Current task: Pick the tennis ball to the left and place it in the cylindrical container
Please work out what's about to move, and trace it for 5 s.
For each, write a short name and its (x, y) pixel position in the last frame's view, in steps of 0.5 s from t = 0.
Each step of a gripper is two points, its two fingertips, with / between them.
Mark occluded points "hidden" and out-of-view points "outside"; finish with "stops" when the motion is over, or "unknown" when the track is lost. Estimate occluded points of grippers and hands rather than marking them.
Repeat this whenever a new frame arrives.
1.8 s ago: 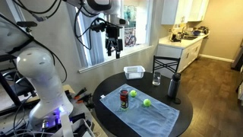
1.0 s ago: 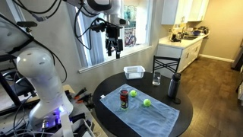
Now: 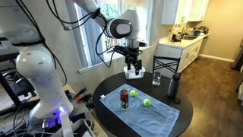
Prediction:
gripper: (137, 75)/(130, 70) (145, 77)/(137, 73) (145, 76)/(138, 72) (146, 75)/(138, 72) (146, 75)/(138, 71) (147, 71)/(140, 68) (143, 75)/(136, 71) (138, 81)/(131, 77) (136, 86)/(129, 81) (137, 89)/(131, 85) (137, 91)/(130, 87)

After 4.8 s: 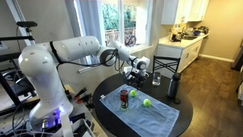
gripper: (137, 90)/(131, 86) (135, 92)/(129, 88) (135, 92)/(129, 88) (133, 96)/(127, 91) (135, 95)/(128, 92) (137, 95)/(129, 93) (139, 93)/(131, 93) (137, 94)/(130, 94) (137, 94)/(130, 93) (137, 94)/(131, 94) (138, 91)/(132, 90)

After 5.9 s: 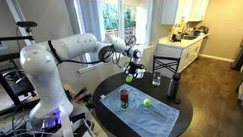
yellow-green tennis ball: (129, 79) (125, 76) (126, 77) (127, 77) (125, 75) (123, 68) (118, 63) (114, 59) (117, 67) (119, 76) (121, 83)
gripper: (132, 81)/(126, 79) (126, 79)/(121, 76) (129, 80)/(123, 77) (129, 80)/(124, 77) (128, 78)/(122, 76) (126, 69)/(120, 67) (121, 63)/(115, 62) (117, 61)/(111, 60) (118, 68)/(112, 66) (119, 82)/(112, 81) (125, 84)/(118, 85)

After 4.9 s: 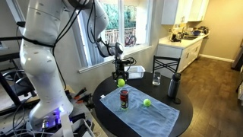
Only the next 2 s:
yellow-green tennis ball: (121, 83) (122, 83) (124, 85) (124, 103) (124, 103)

